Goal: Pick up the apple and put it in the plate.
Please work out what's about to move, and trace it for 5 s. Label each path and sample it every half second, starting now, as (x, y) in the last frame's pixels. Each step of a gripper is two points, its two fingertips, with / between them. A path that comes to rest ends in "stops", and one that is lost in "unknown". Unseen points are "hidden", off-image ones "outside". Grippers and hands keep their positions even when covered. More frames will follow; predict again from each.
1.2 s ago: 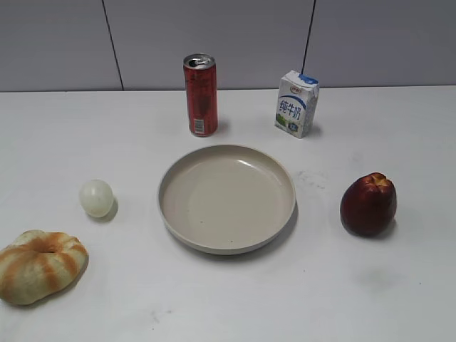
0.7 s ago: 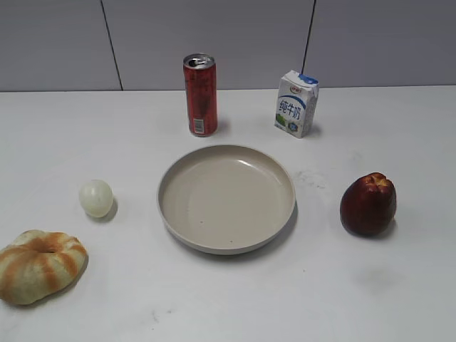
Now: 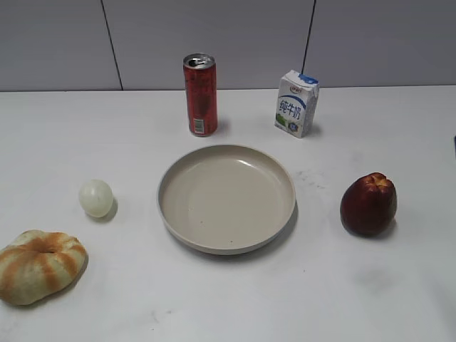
dark red apple: (368, 204) (368, 204) (368, 204) (337, 170) (282, 142) (233, 186) stops
robot's right gripper: outside (370, 165)/(415, 164) (354, 189)/(395, 187) (354, 191)/(391, 189) (245, 130)/(278, 118) (219, 188)/(248, 173) (209, 145)/(246, 131) (339, 78)/(378, 77) (434, 97)/outside outside outside

